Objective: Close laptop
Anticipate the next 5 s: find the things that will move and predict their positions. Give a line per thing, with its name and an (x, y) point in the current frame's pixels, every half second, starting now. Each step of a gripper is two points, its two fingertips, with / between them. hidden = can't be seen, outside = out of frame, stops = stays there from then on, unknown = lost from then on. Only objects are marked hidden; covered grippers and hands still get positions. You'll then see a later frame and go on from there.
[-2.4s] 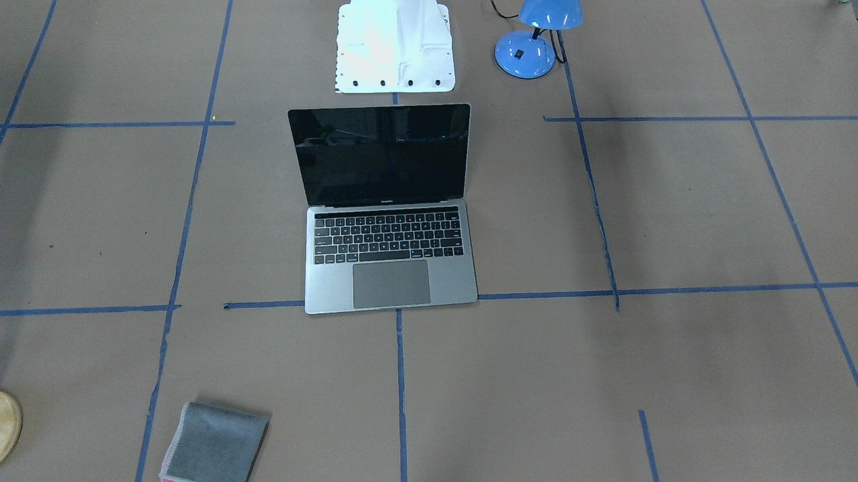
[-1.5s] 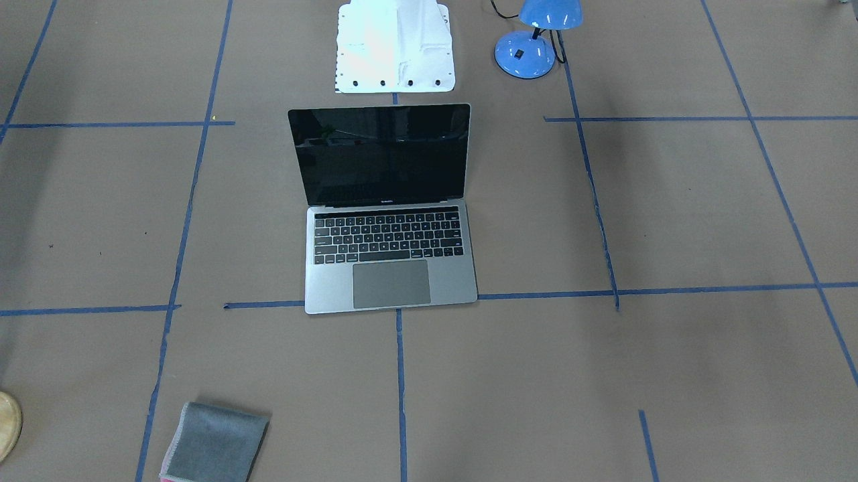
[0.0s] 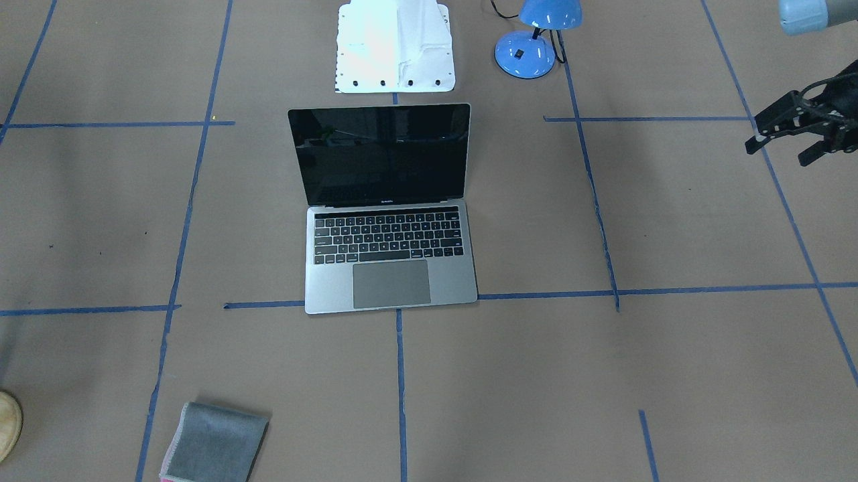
robot's left gripper: (799, 163)/(750, 152) (696, 157)/(665, 148) (601, 136)/(595, 134) (524, 108)/(523, 108) (471, 90)/(471, 90) (453, 97)/(452, 97) (449, 98)/(448, 98) (449, 97)/(448, 97) (450, 99)/(449, 99) (457, 109)/(456, 109) (465, 123)/(465, 123)
robot's right gripper: outside (87, 125)/(66, 129) (160, 126)/(156, 127) (205, 103)/(205, 103) (239, 85)/(239, 85) (261, 79)/(261, 79) (283, 80)/(283, 80) (287, 96)/(287, 96) (301, 103)/(301, 103) (306, 109)/(306, 109) (304, 120)/(304, 120)

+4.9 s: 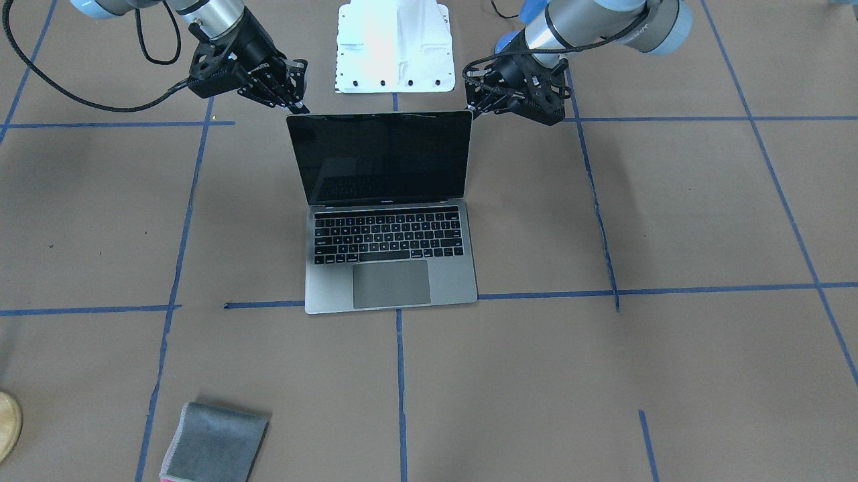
silver laptop: (385, 212) (385, 220) (386, 228) (386, 237) (388, 253) stops
robot's left gripper: (464, 119)/(464, 119) (462, 130)/(462, 130) (465, 140)/(465, 139) (467, 156)/(467, 156) (469, 169)/(468, 169) (463, 193)/(463, 193) (463, 224)/(462, 224) (464, 253)/(464, 253) (467, 273)/(467, 273) (471, 277)/(471, 277) (538, 273)/(508, 276)
robot's right gripper: (303, 117)/(303, 117) (311, 126)/(311, 126) (311, 148)/(311, 148) (309, 173)/(308, 173) (310, 202)/(310, 202) (307, 226)/(307, 226) (303, 245)/(303, 245) (305, 260)/(305, 260) (310, 274)/(310, 274) (310, 278)/(310, 278) (261, 280)/(231, 276)

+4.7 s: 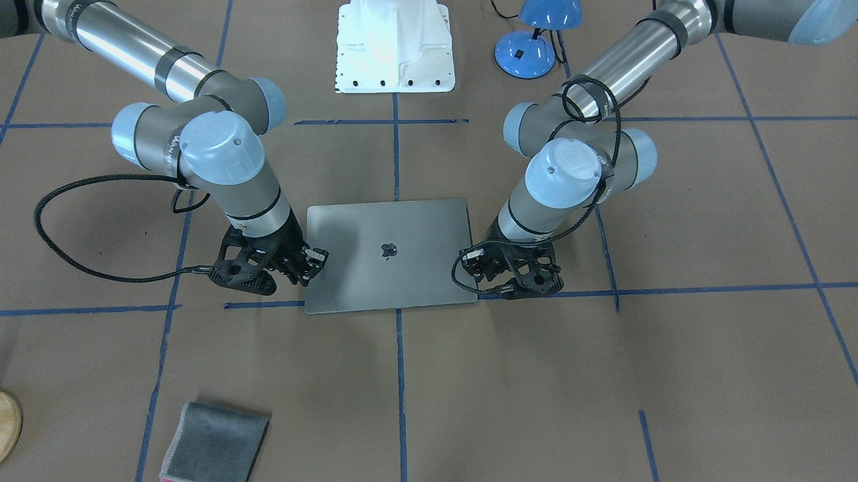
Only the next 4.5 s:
robot's left gripper: (483, 279)/(478, 279) (603, 262)/(557, 264) (814, 231)/(753, 223) outside outside stops
robot's right gripper: (300, 281)/(295, 281) (201, 271)/(151, 269) outside outside outside stops

